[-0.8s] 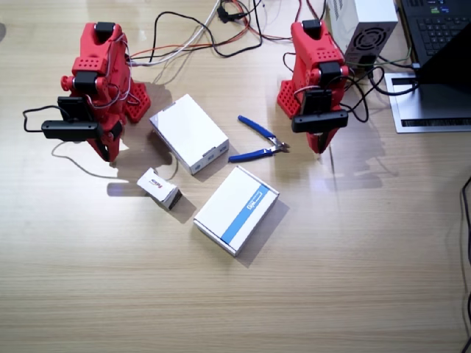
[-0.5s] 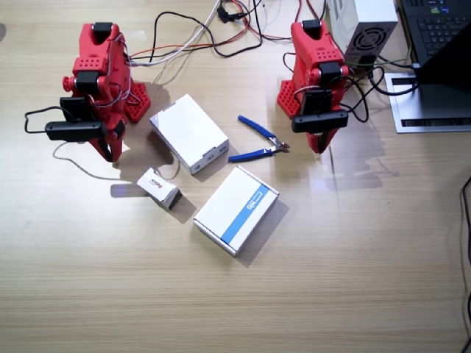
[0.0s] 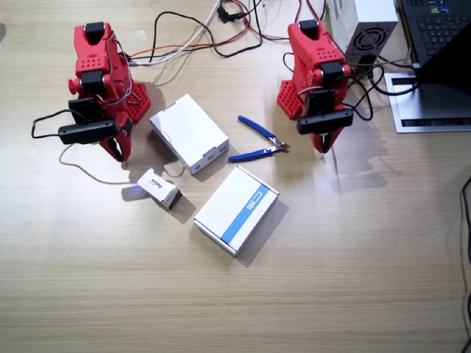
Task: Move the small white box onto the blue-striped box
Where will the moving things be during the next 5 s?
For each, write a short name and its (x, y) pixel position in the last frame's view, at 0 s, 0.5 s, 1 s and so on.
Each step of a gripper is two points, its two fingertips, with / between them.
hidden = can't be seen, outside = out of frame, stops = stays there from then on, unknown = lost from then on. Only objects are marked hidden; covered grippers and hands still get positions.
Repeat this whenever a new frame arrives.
small white box: (160, 189) (160, 189) (160, 189) (160, 189) (160, 189) (157, 179) (172, 144) (192, 121) stops
robot's left gripper: (324, 155)/(324, 155) (324, 154)/(324, 154) (325, 155)/(325, 155) (324, 157)/(324, 157) (324, 157)/(324, 157) (324, 157)/(324, 157) (323, 158)/(323, 158) (323, 157)/(323, 157) (330, 149)/(328, 149) (334, 138)/(320, 140) (278, 114)/(248, 108)
robot's right gripper: (122, 162)/(122, 162) (95, 161)/(97, 161) (141, 189)/(161, 178) (141, 195)/(162, 179) (155, 196)/(174, 181) (155, 191)/(167, 184) (176, 130)/(187, 121) (187, 134)/(198, 125) (186, 127)/(200, 116) (185, 121)/(208, 108) (118, 143)/(151, 141)

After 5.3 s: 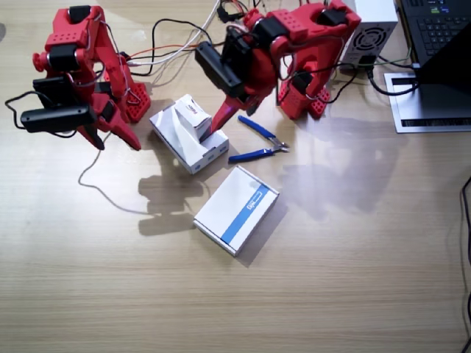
small white box: (194, 119) (194, 119) (194, 119) (197, 127) (203, 139) (202, 132) (206, 137) (236, 178) (246, 190) (249, 193) (252, 196)
robot's left gripper: (248, 116)/(217, 137) (220, 99)/(184, 125) (203, 117)/(169, 145) (205, 123)/(187, 137) (217, 143)/(201, 160) (210, 133)/(200, 142) (211, 131)/(202, 138) (248, 176)/(241, 185) (257, 192)/(248, 206) (267, 155)/(253, 165) (316, 167)/(316, 167)
robot's right gripper: (105, 149)/(137, 152) (111, 164)/(113, 165) (120, 163)/(121, 163) stops

